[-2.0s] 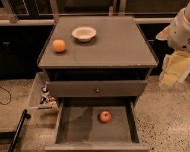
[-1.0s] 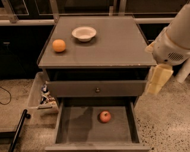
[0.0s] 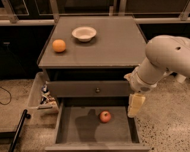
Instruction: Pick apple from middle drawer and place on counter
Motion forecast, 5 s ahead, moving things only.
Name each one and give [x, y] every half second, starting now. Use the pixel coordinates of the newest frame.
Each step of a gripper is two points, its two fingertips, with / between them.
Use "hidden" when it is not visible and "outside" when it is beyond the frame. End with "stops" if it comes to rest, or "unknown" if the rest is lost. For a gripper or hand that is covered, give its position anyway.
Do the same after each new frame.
robot gripper with yellow fingers: [124, 77]/[130, 116] [126, 77]/[137, 114] [125, 78]/[136, 115] [124, 82]/[135, 120] [125, 92]/[133, 129] [125, 96]/[131, 132] [124, 98]/[131, 132] [121, 99]/[127, 132] [118, 100]/[123, 131] [116, 102]/[119, 131] [114, 103]/[115, 131]

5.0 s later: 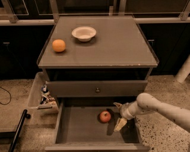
robot gripper with yellow fingers: [114, 103]/[115, 131] [112, 104]/[113, 131] [110, 105]/[110, 131] [108, 106]/[108, 132] [107, 105]/[107, 131] [106, 105]/[106, 128] [104, 109]/[104, 122] [104, 109]/[104, 122] [105, 109]/[105, 122] [105, 108]/[105, 122] [106, 107]/[106, 121]

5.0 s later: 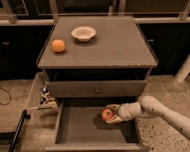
red apple: [107, 115] [112, 112] [119, 106] [126, 93] [125, 97] [121, 92] [117, 79] [117, 64] [116, 59] [112, 49] [111, 44]
robot gripper with yellow fingers: [106, 107]/[106, 121] [110, 103]/[111, 119] [117, 96]/[118, 114] [124, 83]/[125, 101] [123, 87]/[124, 105] [118, 81]/[120, 102] [113, 68]/[116, 89] [113, 52]/[116, 74] [113, 47]/[116, 69] [109, 38]/[112, 58] [109, 33]/[110, 52]

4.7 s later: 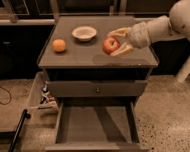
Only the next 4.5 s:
red apple: [111, 46] [112, 43] [112, 40] [113, 39] [113, 42] [113, 43] [112, 45] stops
robot gripper with yellow fingers: [108, 35]/[110, 55] [109, 33]/[110, 51] [110, 30]/[110, 47] [111, 29]/[110, 45] [112, 32]/[111, 47] [111, 34]/[110, 49] [110, 35]/[109, 50] [110, 37]/[109, 51] [109, 38]/[109, 52] [111, 34]/[111, 56]

